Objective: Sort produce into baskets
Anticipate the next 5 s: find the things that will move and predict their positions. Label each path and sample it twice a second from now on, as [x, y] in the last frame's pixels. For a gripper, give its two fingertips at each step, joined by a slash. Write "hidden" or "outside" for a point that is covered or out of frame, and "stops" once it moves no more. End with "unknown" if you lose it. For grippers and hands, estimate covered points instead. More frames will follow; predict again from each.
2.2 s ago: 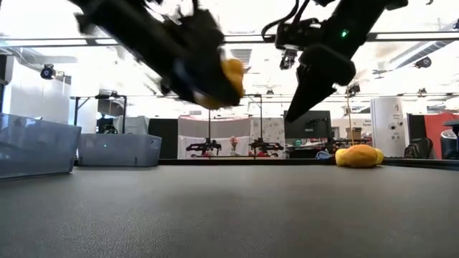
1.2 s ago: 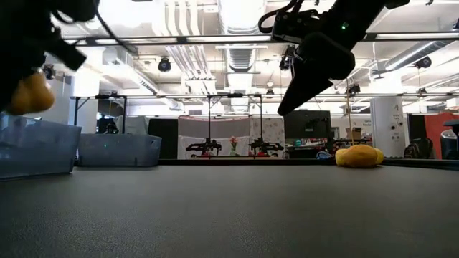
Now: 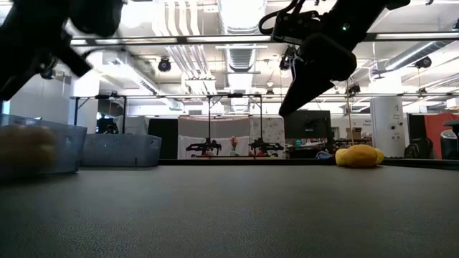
yellow bell pepper: [24, 149] [28, 149] [28, 149] [28, 149] [28, 149] [28, 149] [28, 149] [28, 149] [29, 149] [31, 149] [42, 150]
orange bell pepper: hidden hidden hidden hidden hidden hidden [13, 64] hidden hidden [1, 125] [3, 143]
left gripper: [0, 104]/[6, 100] outside outside outside outside outside [0, 75]/[11, 68] outside outside outside outside
right gripper: [283, 117]/[279, 113] [285, 120]/[281, 116] [274, 113]/[270, 109] [276, 125]/[270, 120] [273, 122]/[267, 118] stops

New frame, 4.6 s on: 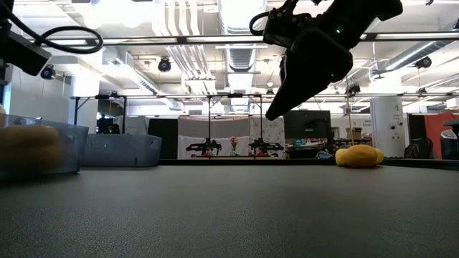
yellow bell pepper: [31, 149] [44, 150] stops
orange bell pepper: [1, 125] [4, 147] stops
orange citrus fruit: hidden hidden hidden hidden hidden hidden hidden [104, 50] [138, 110] [131, 147] [131, 153]
left gripper: outside outside outside outside outside outside outside [127, 56]/[108, 49] [151, 116]/[136, 113] [145, 152]/[125, 149] [147, 145]/[126, 143]
right gripper: [270, 120]/[266, 117] [270, 120]/[266, 117] [270, 120]/[266, 117] [270, 120]/[266, 117] [270, 120]/[266, 117] [271, 120]/[266, 117] [278, 118]/[274, 115] [296, 113]/[290, 111] [293, 114]/[288, 111] [298, 119]/[293, 115] [298, 119]/[294, 115]

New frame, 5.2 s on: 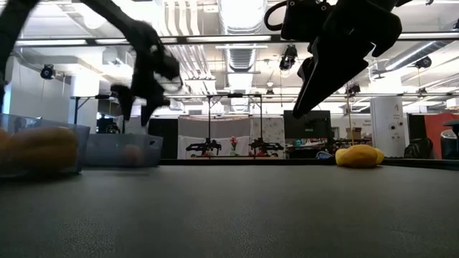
orange citrus fruit: [361, 156] [361, 156] [361, 156] [361, 156] [360, 156] [346, 151] [289, 130] [260, 140] [260, 157] stops
left gripper: [143, 126]/[126, 121] [182, 64]/[171, 72] [178, 34]/[177, 52] [177, 42]/[176, 56] [177, 48]/[174, 59] [178, 45]/[175, 57] [179, 41]/[177, 53] [179, 43]/[176, 54] [181, 49]/[179, 59] [181, 50]/[178, 61] [189, 49]/[185, 56]
right gripper: [297, 118]/[293, 115] [287, 111]/[282, 108] [310, 129]/[314, 125] [339, 146]/[343, 138] [362, 161]/[365, 151] [346, 158]/[348, 152] [285, 137]/[291, 134] [255, 147]/[267, 143] [263, 163]/[276, 156] [273, 124]/[283, 125] [288, 125]/[304, 125]

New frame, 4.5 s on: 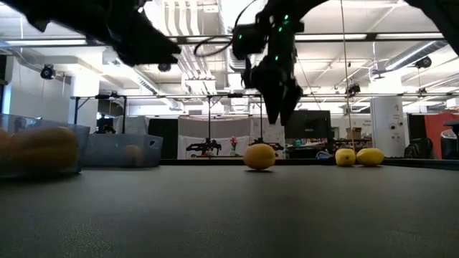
yellow lemon: [345, 157] [345, 157] [345, 157] [344, 157] [342, 157] [341, 158] [295, 144] [278, 153] [276, 158] stops
left gripper: [181, 50]/[178, 61] [189, 49]/[185, 56] [197, 47]/[192, 51] [204, 51]/[200, 55] [211, 56]/[207, 61] [218, 62]/[214, 67] [218, 59]/[216, 66] [219, 52]/[218, 61] [219, 55]/[216, 63] [218, 59]/[215, 66] [217, 62]/[214, 68]
right gripper: [273, 124]/[283, 125] [288, 125]/[304, 125] [303, 125]/[324, 125] [313, 134]/[334, 133] [322, 145]/[342, 144] [331, 156]/[350, 154] [288, 142]/[305, 142] [272, 149]/[285, 147] [276, 129]/[291, 128] [307, 135]/[316, 132] [343, 148]/[346, 144]

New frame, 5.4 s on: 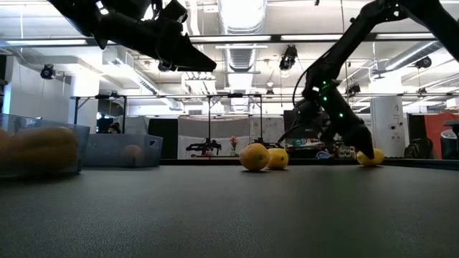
yellow lemon: [370, 157] [369, 157] [368, 157] [367, 157] [367, 157] [364, 157] [356, 151] [322, 133] [306, 125] [252, 153] [236, 159]
left gripper: [217, 64]/[213, 70] [216, 64]/[212, 70] [215, 63]/[212, 69] [213, 61]/[209, 68] [211, 60]/[207, 67] [211, 60]/[207, 67] [211, 60]/[207, 67] [210, 56]/[207, 63] [184, 17]/[188, 28] [160, 12]/[169, 27] [159, 21]/[168, 36]
right gripper: [372, 159]/[369, 154] [363, 152]/[361, 147] [354, 145]/[352, 140] [355, 144]/[355, 138] [353, 154]/[362, 147] [361, 164]/[366, 158] [354, 158]/[359, 151] [320, 140]/[325, 133] [302, 134]/[309, 127] [243, 161]/[260, 151] [231, 164]/[250, 155]

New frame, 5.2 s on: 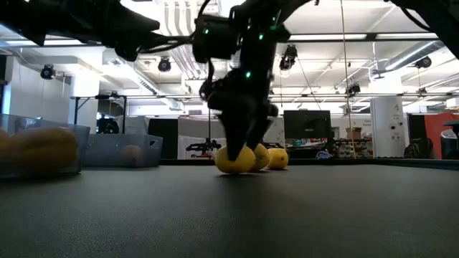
yellow lemon: hidden hidden hidden hidden hidden hidden hidden [255, 133] [232, 160] stops
left gripper: [160, 25]/[169, 39] [160, 25]/[169, 39] [161, 21]/[169, 34] [161, 21]/[169, 34] [162, 25]/[169, 39] [153, 27]/[162, 35] [142, 28]/[153, 28] [141, 52]/[146, 49] [160, 102]/[152, 103] [190, 122]/[188, 120] [203, 135]/[234, 126]
right gripper: [232, 161]/[250, 153] [328, 107]/[334, 99] [458, 138]/[454, 129] [458, 157]/[458, 150] [458, 170]/[458, 163] [393, 155]/[395, 149] [309, 134]/[316, 129] [249, 138]/[257, 132] [237, 172]/[238, 164] [284, 169]/[269, 167] [350, 150]/[328, 152]

